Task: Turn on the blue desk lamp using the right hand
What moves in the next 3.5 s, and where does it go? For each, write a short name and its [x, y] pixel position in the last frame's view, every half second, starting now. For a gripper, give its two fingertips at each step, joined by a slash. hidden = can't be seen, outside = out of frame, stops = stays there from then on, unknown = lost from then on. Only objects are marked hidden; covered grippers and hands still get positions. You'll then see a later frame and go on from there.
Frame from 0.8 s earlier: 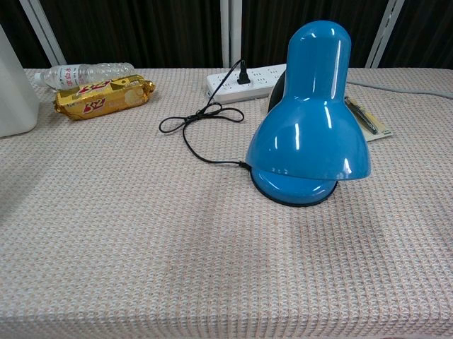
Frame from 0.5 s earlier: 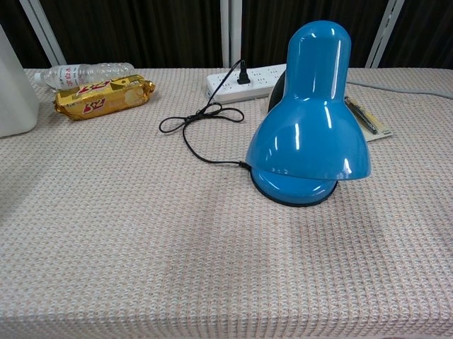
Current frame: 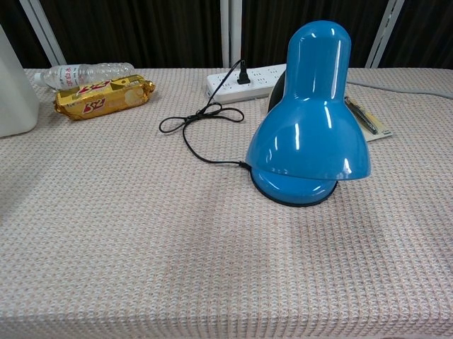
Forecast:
right gripper: outside outside outside [349, 140]/[350, 143] [321, 149]/[322, 152] [313, 156]/[314, 159] [316, 160]/[318, 163] [342, 116]/[343, 119]

